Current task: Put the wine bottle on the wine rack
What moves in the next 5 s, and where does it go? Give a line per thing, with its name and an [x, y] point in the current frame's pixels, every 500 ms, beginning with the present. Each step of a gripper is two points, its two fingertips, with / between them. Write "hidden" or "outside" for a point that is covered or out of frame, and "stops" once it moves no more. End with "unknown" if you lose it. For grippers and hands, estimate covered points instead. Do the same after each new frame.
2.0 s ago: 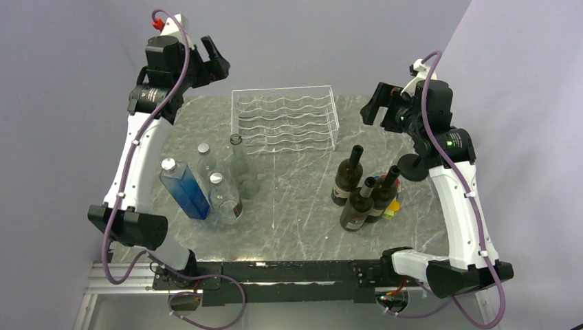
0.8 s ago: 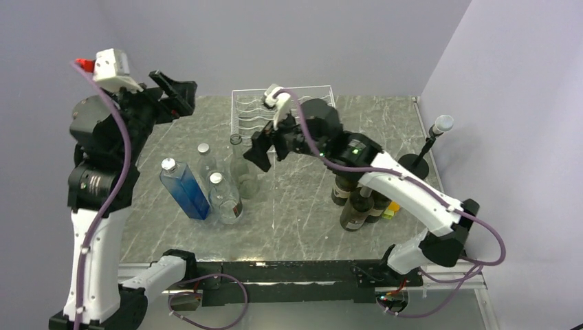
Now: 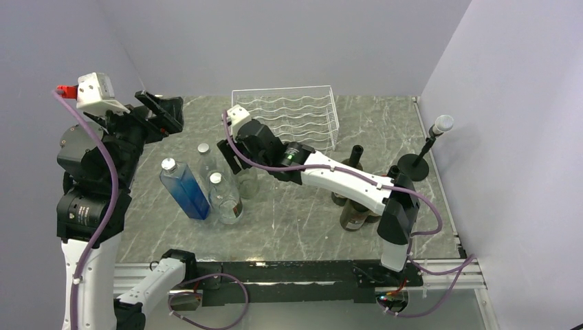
clear glass wine bottle: [242, 170] [251, 169] [263, 167] [277, 165] [298, 169] [297, 178] [298, 170] [294, 152] [290, 144] [285, 141] [281, 139]
robot's left gripper: [147, 106]/[180, 98] [147, 107]/[179, 98] [154, 108]/[186, 100] [202, 112]/[227, 116] [270, 147]/[275, 168] [302, 172]/[302, 197] [305, 176]/[305, 199] [291, 146]/[301, 173] [283, 124]/[293, 153] [286, 119]/[289, 145] [288, 122]/[288, 147]
robot's right gripper: [228, 159]/[246, 145] [228, 152]/[240, 144] [235, 151]/[244, 146] [271, 134]/[281, 128] [297, 138]/[306, 131] [291, 149]/[298, 141] [292, 144]/[299, 135] [297, 145]/[318, 121] [313, 127]/[338, 106] [305, 158]/[324, 149] [307, 175]/[325, 166]

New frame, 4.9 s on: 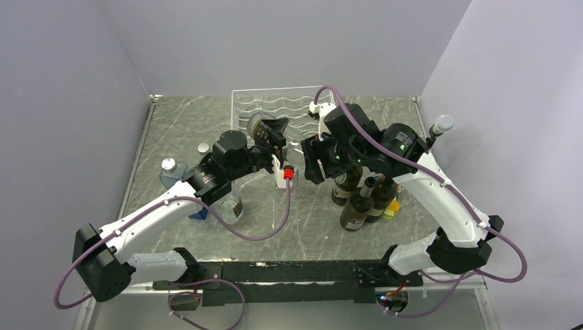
clear glass wine bottle: [281, 139] [282, 140] [285, 138] [291, 127] [293, 139] [279, 165] [268, 171] [261, 171] [258, 163] [253, 156] [248, 146]
robot's left gripper: [288, 122]/[288, 147] [288, 123]/[287, 147] [289, 123]/[288, 147] [283, 108]/[285, 134] [260, 99]/[275, 127] [168, 85]/[209, 109] [171, 115]/[201, 131] [169, 119]/[199, 134] [170, 121]/[201, 136] [169, 121]/[201, 135] [176, 123]/[207, 137]
robot's right gripper: [307, 175]/[325, 166] [305, 177]/[320, 169] [308, 177]/[319, 170] [312, 166]/[324, 160] [316, 171]/[329, 166] [288, 199]/[300, 193] [273, 202]/[284, 197] [268, 198]/[278, 194] [264, 186]/[275, 183] [257, 182]/[268, 180] [251, 174]/[261, 173]

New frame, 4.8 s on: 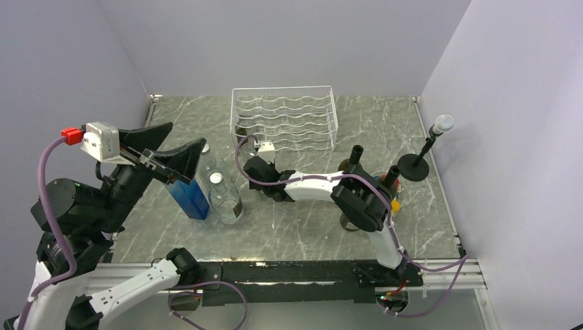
clear glass wine bottle: [248, 149] [247, 139] [247, 131] stops
dark wine bottle with silver neck: [357, 206] [357, 206] [357, 206] [357, 206] [357, 206] [357, 206] [357, 206] [357, 206] [357, 206] [338, 202] [312, 197]
robot's left gripper: [174, 123]/[205, 137] [180, 123]/[211, 136] [186, 121]/[217, 134] [186, 122]/[217, 134] [181, 122]/[211, 135] [195, 120]/[224, 136] [241, 118]/[267, 137] [256, 117]/[280, 137] [256, 121]/[280, 142] [271, 129]/[291, 154] [296, 159]/[305, 184]
robot's right gripper: [253, 177]/[263, 176] [247, 167]/[257, 167] [242, 153]/[252, 155] [232, 145]/[252, 150] [234, 135]/[258, 139] [265, 105]/[296, 104] [348, 120]/[383, 123] [353, 179]/[381, 180] [360, 185]/[375, 186] [362, 178]/[372, 178] [339, 168]/[348, 167]

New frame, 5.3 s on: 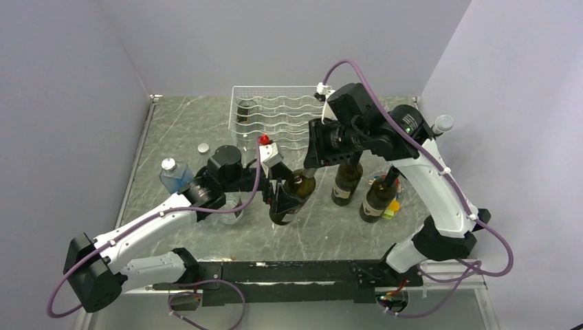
dark wine bottle with silver neck: [294, 193] [286, 191] [290, 193] [292, 182] [294, 163] [295, 146] [291, 146] [290, 144] [288, 143] [293, 139] [297, 140]
robot's left gripper: [297, 178]/[304, 202] [298, 185]/[302, 209] [296, 192]/[299, 215] [293, 180]/[299, 203] [296, 143]/[301, 170] [297, 125]/[298, 148] [301, 125]/[300, 146] [298, 124]/[298, 145] [292, 123]/[293, 145] [284, 114]/[291, 140] [258, 106]/[278, 133]
robot's right gripper: [307, 164]/[316, 162] [301, 161]/[309, 160] [309, 164]/[317, 162] [307, 163]/[327, 160] [329, 153]/[355, 151] [319, 164]/[341, 160] [314, 175]/[334, 168] [312, 183]/[327, 175] [310, 181]/[318, 177] [318, 166]/[328, 163] [309, 175]/[318, 173]

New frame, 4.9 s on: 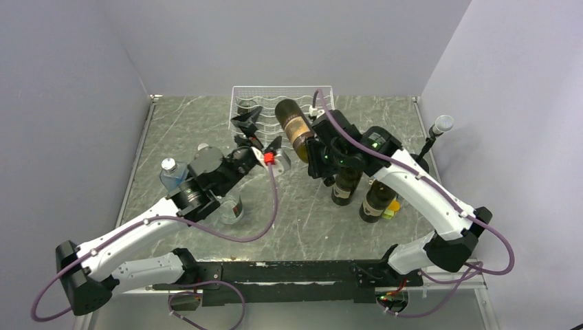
dark wine bottle with silver neck: [300, 136] [280, 169] [278, 169] [281, 157] [276, 146] [273, 134] stops
robot's left gripper: [262, 108]/[280, 135] [219, 94]/[254, 119] [209, 118]/[241, 141] [213, 122]/[244, 144] [216, 122]/[247, 143] [227, 119]/[258, 139] [232, 118]/[263, 139] [231, 118]/[261, 139] [216, 115]/[248, 137] [225, 120]/[254, 145] [243, 126]/[269, 151]
robot's right gripper: [310, 172]/[319, 170] [293, 197]/[301, 194] [288, 196]/[296, 193] [288, 184]/[296, 182] [273, 175]/[280, 175] [267, 156]/[274, 157] [263, 154]/[271, 155] [263, 149]/[283, 153] [261, 132]/[286, 133] [308, 107]/[340, 107] [346, 137]/[375, 141]

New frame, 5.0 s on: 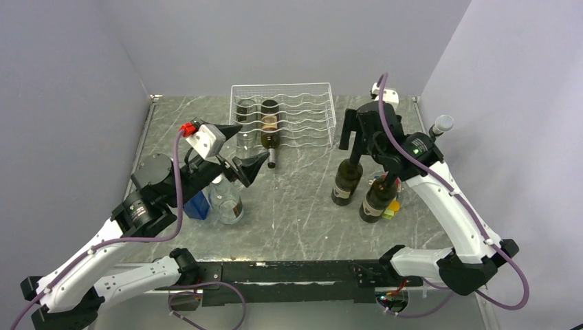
dark green wine bottle with white label: [347, 178] [347, 178] [346, 177] [336, 173] [315, 168] [298, 179] [291, 182] [297, 185] [311, 187] [306, 185] [298, 185]
robot's left gripper: [243, 127]/[269, 151] [247, 128]/[273, 150] [253, 127]/[279, 147] [252, 126]/[279, 145] [265, 139]/[289, 159] [281, 175]/[296, 198] [290, 182]/[301, 206] [290, 183]/[299, 204] [299, 169]/[303, 195] [293, 164]/[292, 187] [289, 163]/[287, 185]
robot's right gripper: [346, 138]/[375, 141] [348, 151]/[369, 154] [351, 155]/[361, 155] [343, 143]/[353, 142] [322, 140]/[331, 139] [309, 147]/[316, 146] [308, 149]/[315, 148] [304, 148]/[322, 144] [325, 137]/[350, 134] [322, 167]/[342, 159] [318, 203]/[333, 190]

